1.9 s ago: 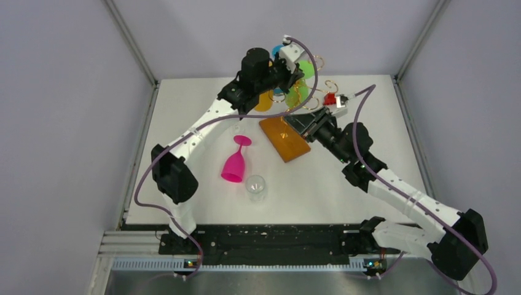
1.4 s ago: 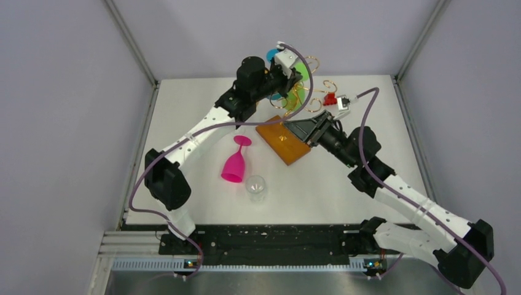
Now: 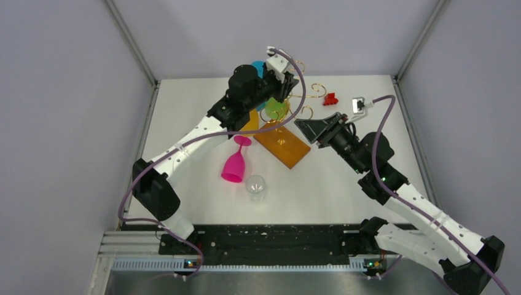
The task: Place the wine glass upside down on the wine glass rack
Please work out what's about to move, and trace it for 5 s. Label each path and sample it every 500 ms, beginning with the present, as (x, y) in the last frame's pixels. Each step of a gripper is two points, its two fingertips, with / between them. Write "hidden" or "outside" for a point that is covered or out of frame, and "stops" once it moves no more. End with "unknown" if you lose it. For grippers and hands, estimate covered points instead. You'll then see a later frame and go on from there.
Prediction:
robot's left gripper: (293, 76)/(298, 80) (288, 69)/(297, 76) (273, 64)/(283, 71) (261, 77)/(270, 82) (259, 77)/(268, 82) (260, 78)/(270, 83) (263, 80)/(272, 85) (264, 80)/(273, 85) (264, 81)/(273, 85) stops
robot's right gripper: (297, 120)/(302, 120) (303, 113)/(310, 113) (306, 90)/(318, 89) (300, 72)/(310, 70) (294, 78)/(301, 76) (294, 79)/(300, 78) (294, 80)/(299, 79) (295, 80)/(297, 80) (295, 76)/(296, 76) (292, 74)/(300, 73) (294, 79)/(303, 78)

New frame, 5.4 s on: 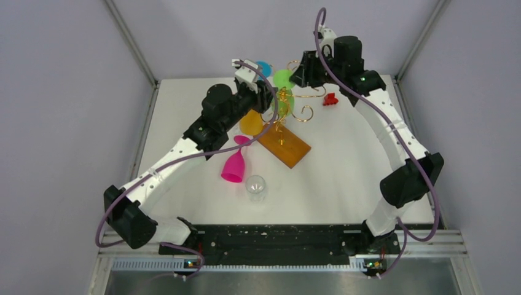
robot's left gripper: (269, 83)/(277, 88) (269, 83)/(278, 88) (270, 83)/(278, 88) (270, 84)/(278, 88) (271, 82)/(279, 87) (272, 83)/(280, 87) (273, 83)/(280, 87) (273, 83)/(280, 87) (272, 81)/(278, 84) (270, 76)/(270, 76) (264, 79)/(264, 79)
robot's right gripper: (290, 79)/(298, 78) (296, 76)/(298, 76) (296, 76)/(297, 75) (297, 76)/(297, 76) (292, 75)/(304, 74) (288, 78)/(297, 76) (293, 77)/(294, 77) (296, 75)/(296, 75) (302, 70)/(305, 70) (290, 65)/(290, 65) (276, 72)/(276, 72)

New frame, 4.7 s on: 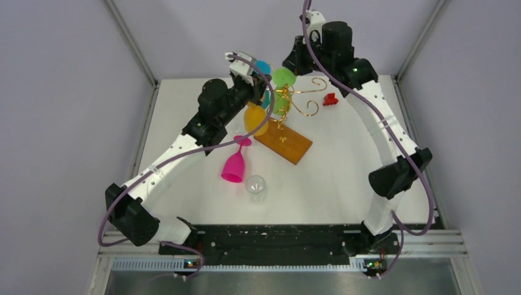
robot's left gripper: (270, 76)/(270, 76) (263, 79)/(263, 79) (264, 80)/(264, 80) (266, 82)/(266, 82) (267, 83)/(267, 83) (274, 84)/(274, 84) (281, 84)/(281, 84) (280, 86)/(280, 86) (280, 84)/(280, 84) (280, 76)/(286, 80) (280, 81)/(289, 88)
robot's right gripper: (282, 64)/(283, 64) (277, 77)/(277, 77) (273, 74)/(273, 73) (276, 76)/(276, 75) (281, 74)/(281, 74) (284, 72)/(284, 72) (285, 72)/(286, 71) (289, 70)/(290, 69) (298, 73)/(302, 71) (322, 66)/(334, 65) (323, 76)/(336, 75)

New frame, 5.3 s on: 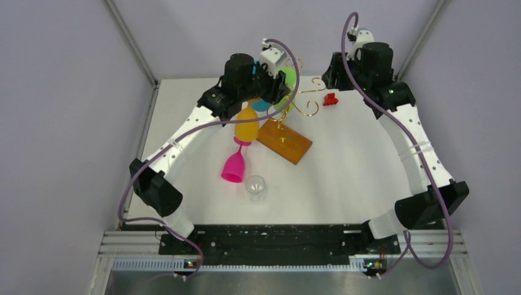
orange wine glass: (248, 117) (253, 112) (249, 112) (249, 108) (250, 104) (250, 98) (250, 93) stops
green wine glass: (284, 90) (283, 90) (284, 89) (286, 88) (287, 87) (289, 86) (294, 84) stops
blue wine glass: (261, 86) (261, 86) (262, 84) (264, 83) (266, 81) (269, 79) stops
robot's left gripper: (281, 84)/(289, 90) (285, 85)/(287, 87) (289, 83)/(290, 85) (290, 84)/(291, 85) (289, 83)/(290, 84) (289, 79)/(289, 80) stops
robot's right gripper: (324, 77)/(336, 76) (323, 79)/(335, 78) (330, 80)/(342, 79) (328, 72)/(331, 72) (319, 72)/(322, 71) (318, 75)/(318, 75) (318, 84)/(318, 83) (328, 76)/(338, 75) (335, 89)/(342, 93) (335, 82)/(338, 86) (332, 83)/(334, 88)

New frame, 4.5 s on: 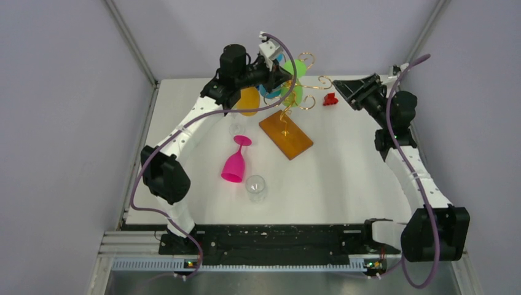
gold wire glass rack with wooden base: (291, 110) (291, 110) (291, 110) (289, 109) (283, 108) (284, 107) (284, 108) (285, 109) (284, 109) (281, 108) (280, 108)
orange wine glass: (249, 93) (249, 93) (249, 93) (250, 92) (250, 81) (251, 82) (259, 80) (268, 78) stops
blue wine glass: (272, 76) (272, 76) (272, 76) (270, 75) (273, 71) (277, 67) (288, 68) (300, 69) (306, 69) (302, 68) (299, 67)
robot's left gripper: (290, 76)/(291, 76) (290, 76)/(290, 76) (290, 76)/(290, 76) (288, 75)/(288, 75) (285, 74)/(286, 75) (281, 74)/(281, 74) (280, 73)/(280, 73) (288, 74)/(288, 74) (285, 73)/(285, 73) (279, 73)/(279, 73) (276, 73)/(279, 77)
robot's right gripper: (335, 81)/(337, 85) (332, 83)/(334, 88) (328, 82)/(328, 84) (325, 82)/(325, 83) (318, 92)/(319, 93) (310, 97)/(310, 97) (300, 103)/(300, 103) (281, 117)/(281, 117) (290, 106)/(294, 105) (314, 79)/(327, 79) (340, 75)/(351, 80)

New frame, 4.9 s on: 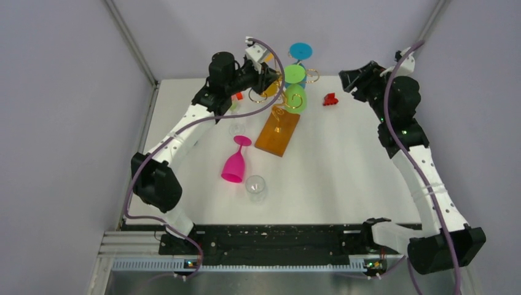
robot's left gripper: (276, 73)/(279, 76) (275, 72)/(279, 77) (272, 70)/(278, 75) (270, 74)/(275, 79) (267, 73)/(273, 77) (266, 73)/(271, 78) stops
robot's right gripper: (341, 72)/(353, 77) (333, 71)/(342, 76) (327, 58)/(336, 61) (326, 102)/(335, 106) (313, 113)/(325, 103) (302, 99)/(310, 90) (294, 91)/(302, 83) (291, 86)/(298, 79) (287, 84)/(294, 77) (285, 84)/(292, 77) (286, 79)/(289, 76)

